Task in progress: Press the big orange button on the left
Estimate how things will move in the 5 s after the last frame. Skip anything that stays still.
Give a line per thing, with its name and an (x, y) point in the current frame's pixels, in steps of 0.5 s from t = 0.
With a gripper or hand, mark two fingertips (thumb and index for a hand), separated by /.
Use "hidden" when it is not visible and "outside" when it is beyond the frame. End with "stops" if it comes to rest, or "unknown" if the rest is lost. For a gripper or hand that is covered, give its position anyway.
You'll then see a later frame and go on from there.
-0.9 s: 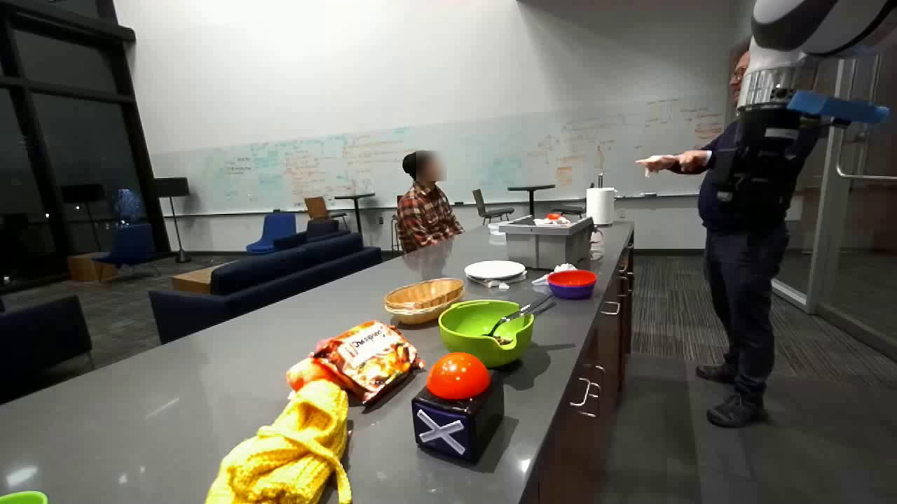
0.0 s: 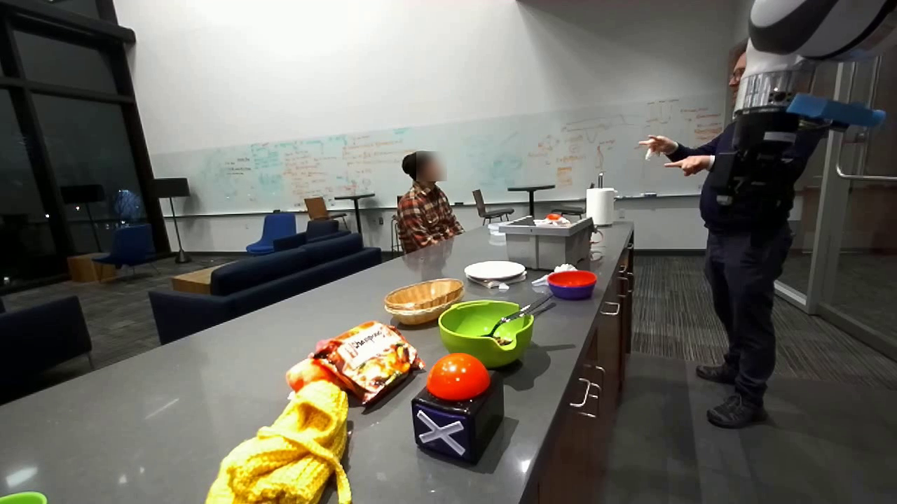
robot gripper: (753, 234)/(729, 224) (727, 261)/(710, 248) (723, 303)/(699, 284) (703, 338)/(667, 308) (664, 342)/(627, 307) (622, 330)/(597, 294) (579, 318)/(566, 282) (543, 332)/(535, 292) (509, 363)/(502, 329) (484, 348)/(484, 331) (464, 337)/(468, 331)

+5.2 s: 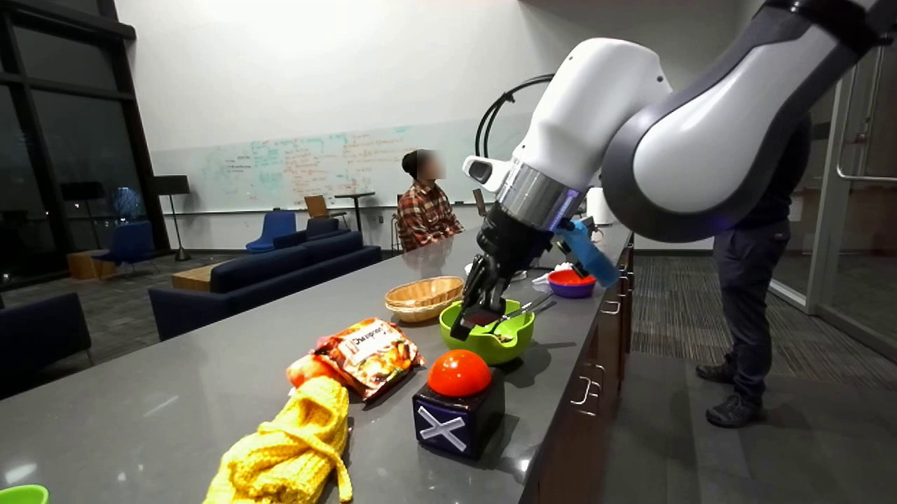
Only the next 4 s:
robot gripper: (457, 337)/(461, 332) (460, 360)/(464, 354) (462, 366)/(466, 360) (460, 363)/(464, 358) (458, 363)/(462, 357) (458, 363)/(462, 357) (458, 363)/(462, 357) (455, 363)/(460, 357) (448, 363)/(453, 357)
standing person's right hand: outside outside outside outside outside outside (719, 129)/(716, 123) outside (708, 146)/(705, 140)

